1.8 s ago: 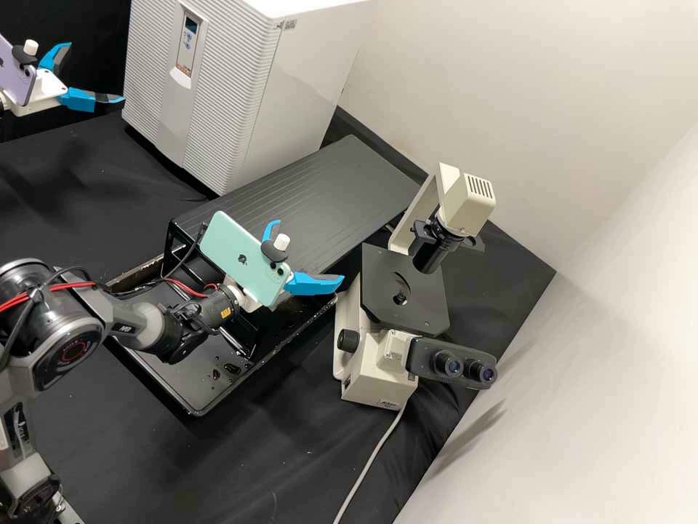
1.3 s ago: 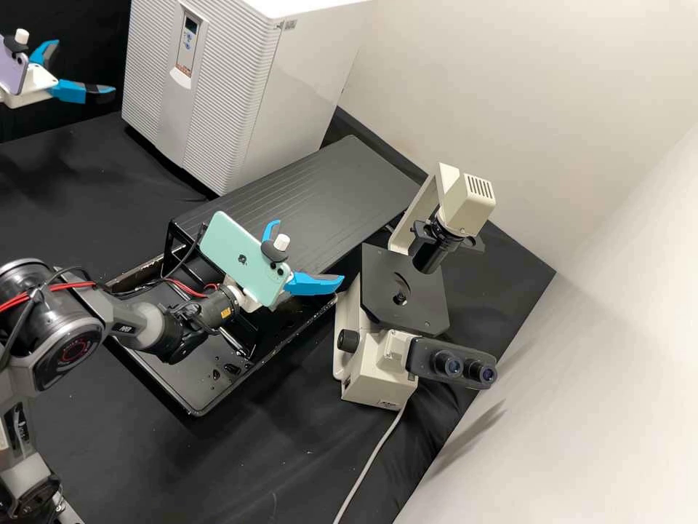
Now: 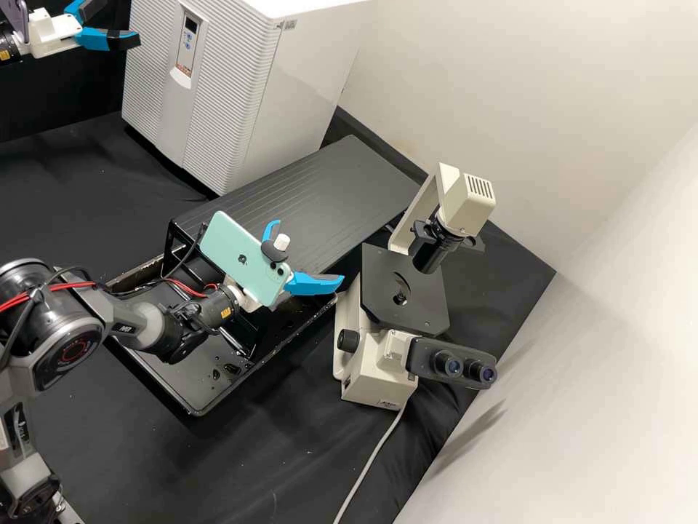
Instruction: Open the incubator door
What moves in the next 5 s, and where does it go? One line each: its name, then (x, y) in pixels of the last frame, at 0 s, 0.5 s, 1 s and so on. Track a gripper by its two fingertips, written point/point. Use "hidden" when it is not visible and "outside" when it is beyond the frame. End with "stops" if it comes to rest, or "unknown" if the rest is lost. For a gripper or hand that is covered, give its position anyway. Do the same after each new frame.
left gripper: (111, 0)/(140, 38) (123, 0)/(151, 45) (133, 0)/(160, 50) (133, 0)/(160, 50) (131, 0)/(163, 40) (131, 0)/(164, 41) (131, 0)/(165, 45) (132, 0)/(164, 48) (135, 1)/(164, 47) (135, 2)/(164, 45) (128, 6)/(153, 42)

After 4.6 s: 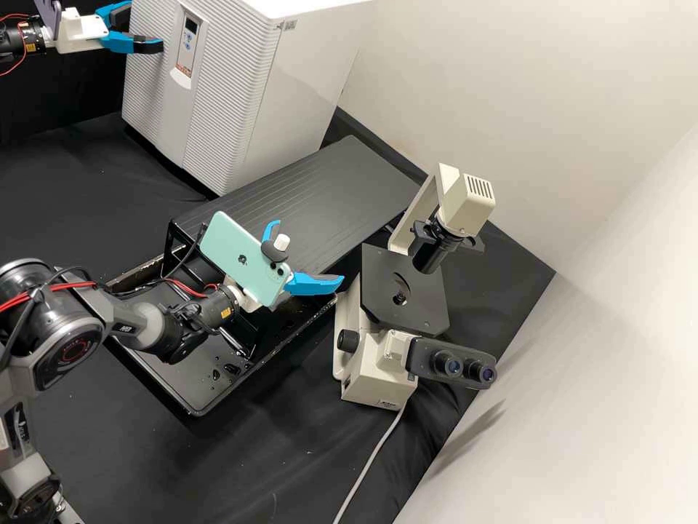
white ribbed incubator door: (191, 79) (187, 80) (182, 81) (176, 84) (169, 90) (165, 94) (166, 102) (180, 118) (187, 126) stops
left gripper: (135, 2)/(164, 45) (126, 6)/(150, 42) (116, 11)/(136, 39) (101, 17)/(116, 41) (81, 31)/(90, 52) (69, 50)/(75, 67) (64, 84)/(67, 102) (55, 97)/(57, 111) (55, 95)/(58, 110) (54, 87)/(58, 102) (54, 82)/(59, 97)

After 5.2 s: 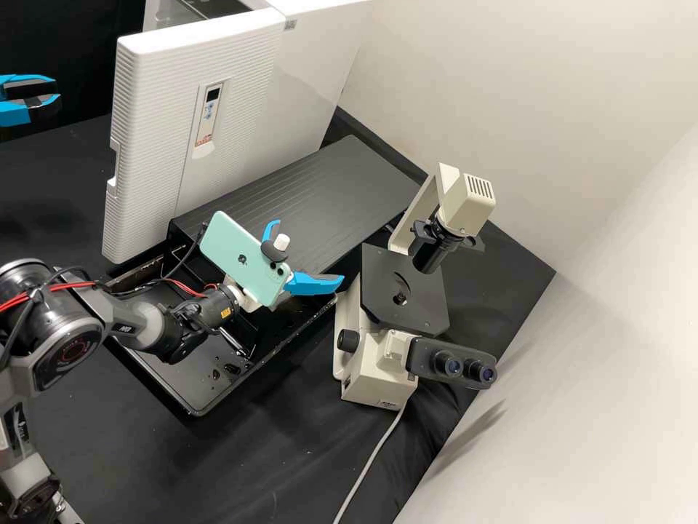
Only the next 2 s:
left gripper: (56, 82)/(61, 97) (60, 84)/(65, 99) (64, 84)/(68, 100) (60, 72)/(70, 92) (40, 40)/(64, 71)

